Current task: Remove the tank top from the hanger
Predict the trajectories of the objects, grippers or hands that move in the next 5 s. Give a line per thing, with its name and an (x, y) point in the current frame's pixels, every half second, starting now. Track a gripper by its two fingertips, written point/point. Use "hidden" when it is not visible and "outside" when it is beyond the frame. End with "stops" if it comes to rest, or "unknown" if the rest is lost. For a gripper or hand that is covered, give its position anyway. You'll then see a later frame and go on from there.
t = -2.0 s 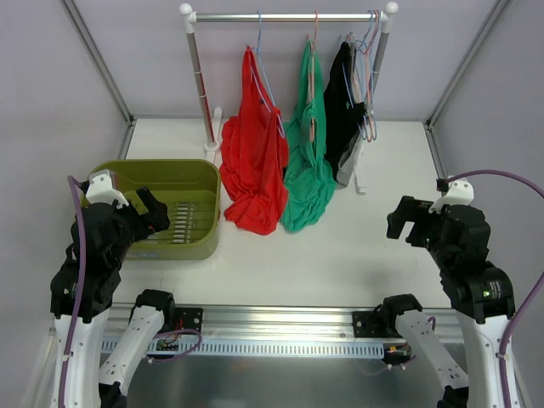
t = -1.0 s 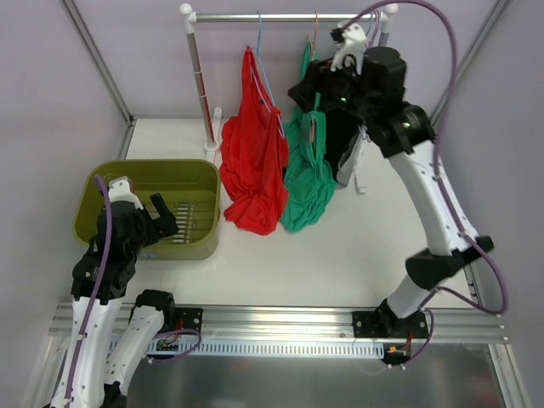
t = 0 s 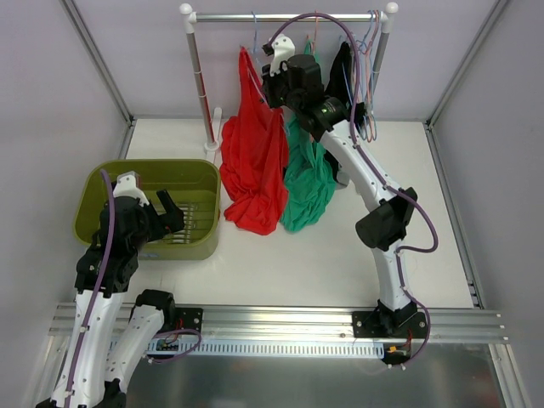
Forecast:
red tank top: (253, 158) (252, 157) (262, 157) (295, 181) (330, 205) (342, 220) (342, 221) (341, 221) (327, 221) (307, 233) (293, 217)
blue wire hanger: (261, 78) (258, 78) (283, 87) (353, 140) (414, 172) (430, 189) (427, 191) (425, 193) (408, 210) (373, 160) (373, 96)
robot's left gripper: (150, 221)/(182, 211) (154, 221)/(186, 213) (155, 221)/(186, 213) (172, 180)/(202, 179) (302, 121)/(336, 146) (357, 125)/(377, 145) (369, 128)/(377, 135) (374, 133)/(375, 134) (304, 111)/(305, 111) (335, 201)/(336, 201) (321, 263)/(321, 264)
robot's right gripper: (262, 88)/(263, 87) (260, 85)/(261, 85) (281, 89)/(282, 89) (345, 156)/(345, 156) (446, 197)/(446, 197) (437, 213)/(437, 213) (434, 215)/(434, 214) (433, 215)/(433, 215) (427, 246)/(427, 246) (374, 192)/(374, 191) (364, 131)/(364, 131)

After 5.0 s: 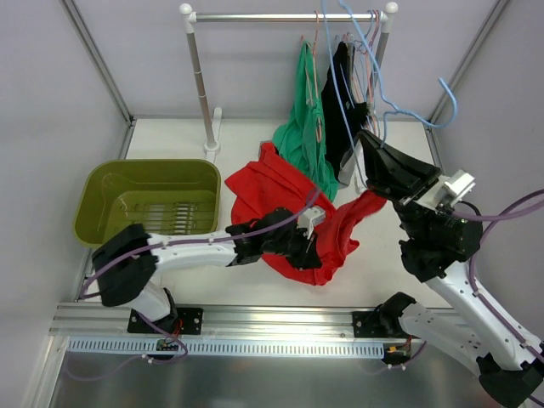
red tank top: (293, 217) (297, 225) (297, 225) (297, 225) (297, 225) (297, 225) (297, 225) (294, 223) (282, 204) (225, 143) (170, 170)
blue wire hanger: (372, 98) (382, 65) (302, 103) (284, 62) (280, 70) stops
robot's left gripper: (321, 263)/(321, 264) (282, 249)/(292, 254) (229, 223)/(258, 237) (211, 233)/(240, 248) (213, 234)/(242, 249) (251, 225)/(281, 239) (301, 234)/(330, 244) (311, 251)/(312, 252) (280, 194)/(282, 194) (196, 94)/(199, 94) (137, 142)/(140, 141)
robot's right gripper: (364, 131)/(364, 131) (372, 104)/(372, 104) (300, 122)/(300, 122) (282, 70)/(282, 70) (273, 87)/(282, 86) (335, 101)/(373, 94) (403, 195)/(441, 191) (396, 211)/(433, 206) (404, 211)/(440, 208) (405, 210)/(441, 207) (393, 201)/(429, 197)

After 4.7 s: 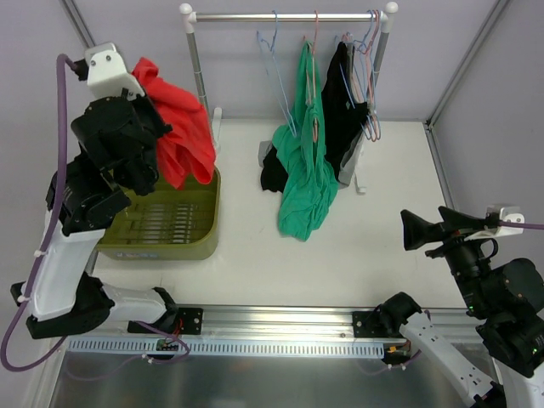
red tank top: (177, 127) (163, 207) (169, 213) stops
green tank top: (305, 158) (305, 158) (305, 158) (305, 158) (305, 157) (310, 153) (324, 161) (353, 196) (364, 215) (355, 214) (341, 217)
pink wire hanger: (312, 78) (312, 78) (312, 78) (312, 78) (313, 78) (330, 82) (364, 117) (409, 173) (426, 197) (406, 212) (381, 176)
robot's left gripper: (143, 98)/(146, 98) (143, 166)/(145, 165) (145, 181)/(178, 166) (169, 219)/(200, 216) (166, 220)/(198, 216) (169, 218)/(201, 214) (210, 165)/(240, 170) (359, 129)/(384, 157) (388, 141)/(389, 143) (343, 108)/(344, 108) (312, 159)/(313, 159)
robot's right gripper: (405, 209)/(441, 206) (372, 195)/(407, 190) (341, 156)/(373, 151) (308, 93)/(324, 91) (315, 85)/(315, 85) (329, 82)/(329, 82) (364, 140)/(364, 140) (432, 209)/(432, 209) (435, 227)/(436, 227) (419, 243)/(419, 243) (407, 230)/(408, 230)

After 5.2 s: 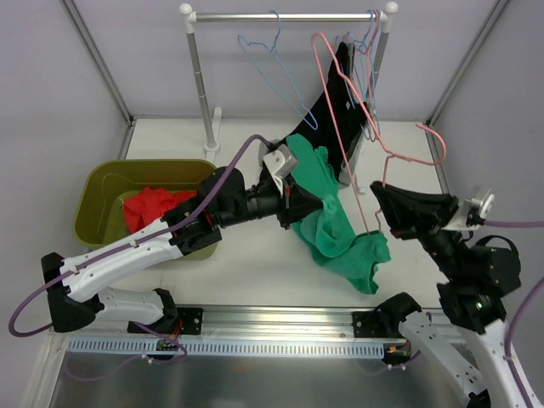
green tank top: (334, 222) (329, 233) (328, 235) (327, 235) (327, 235) (327, 235) (327, 235) (327, 236) (327, 236) (315, 236) (263, 190)
pink wire hanger: (370, 138) (441, 56) (379, 95) (334, 89) (294, 77) (277, 75) stops
robot's left gripper: (325, 203)/(325, 203) (318, 241)/(318, 241) (282, 232)/(306, 250) (241, 243)/(266, 261) (240, 247)/(264, 264) (238, 248)/(262, 265) (259, 231)/(287, 247) (303, 225)/(330, 241) (314, 236)/(333, 242) (313, 233)/(315, 234) (257, 144)/(259, 145)
robot's right gripper: (375, 182)/(375, 181) (425, 112)/(425, 112) (362, 135)/(362, 135) (339, 76)/(339, 76) (300, 86)/(300, 86) (279, 86)/(280, 86) (299, 107)/(326, 104) (381, 175)/(417, 164) (378, 220)/(411, 204) (385, 224)/(420, 211) (386, 223)/(421, 211)

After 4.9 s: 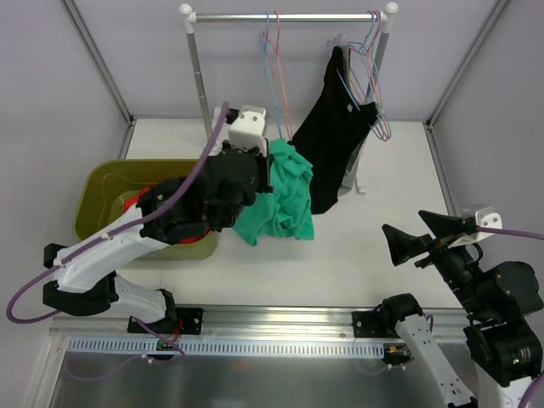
green tank top: (275, 194) (177, 160) (154, 196) (163, 209) stops
blue wire hanger: (358, 79) (358, 79) (358, 79) (358, 79) (358, 79) (358, 79) (358, 79) (355, 79) (348, 78) (345, 72) (354, 104)
robot's left gripper: (268, 154)/(270, 155) (134, 99)/(136, 98) (128, 152)/(130, 152) (149, 201)/(169, 185) (155, 169)/(184, 163) (171, 206)/(198, 204) (176, 219)/(202, 216) (176, 221)/(201, 218) (176, 220)/(202, 217) (182, 215)/(206, 214) (214, 178)/(236, 188)
robot's right gripper: (386, 223)/(421, 211) (386, 223)/(421, 210) (379, 216)/(413, 202) (357, 182)/(386, 173) (348, 101)/(378, 95) (350, 83)/(370, 77) (359, 82)/(377, 78) (356, 85)/(364, 83) (352, 87)/(352, 87) (350, 84)/(350, 84) (360, 118)/(360, 118)

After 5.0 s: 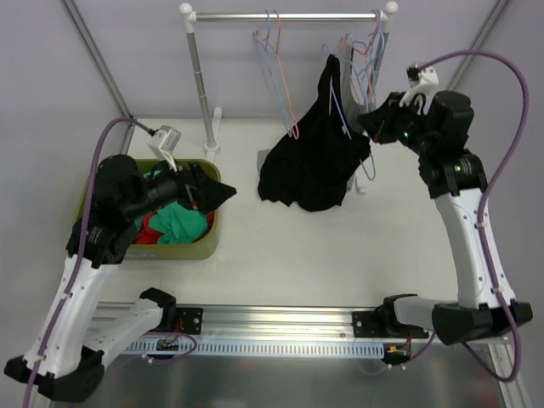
black tank top: (314, 153) (338, 188) (349, 214) (348, 214) (339, 200) (332, 229) (326, 249) (323, 256) stops
blue wire hanger: (354, 105) (392, 165) (406, 187) (400, 195) (386, 212) (387, 172) (395, 106) (393, 87) (344, 106) (306, 74) (293, 72)
robot's left gripper: (214, 178)/(236, 188) (308, 137)/(335, 165) (353, 140)/(366, 157) (353, 134)/(354, 135) (281, 99)/(282, 100) (298, 135)/(299, 135) (328, 271)/(328, 272) (305, 259)/(306, 260) (275, 232)/(303, 248) (257, 240)/(284, 256) (253, 242)/(280, 258)
robot's right gripper: (360, 118)/(360, 118) (401, 199)/(401, 199) (417, 229)/(417, 228) (411, 233)/(411, 233) (406, 250)/(406, 250) (405, 235)/(405, 234) (383, 129)/(383, 129) (389, 128)/(389, 128) (346, 117)/(346, 117) (308, 78)/(308, 78) (285, 87)/(285, 87)

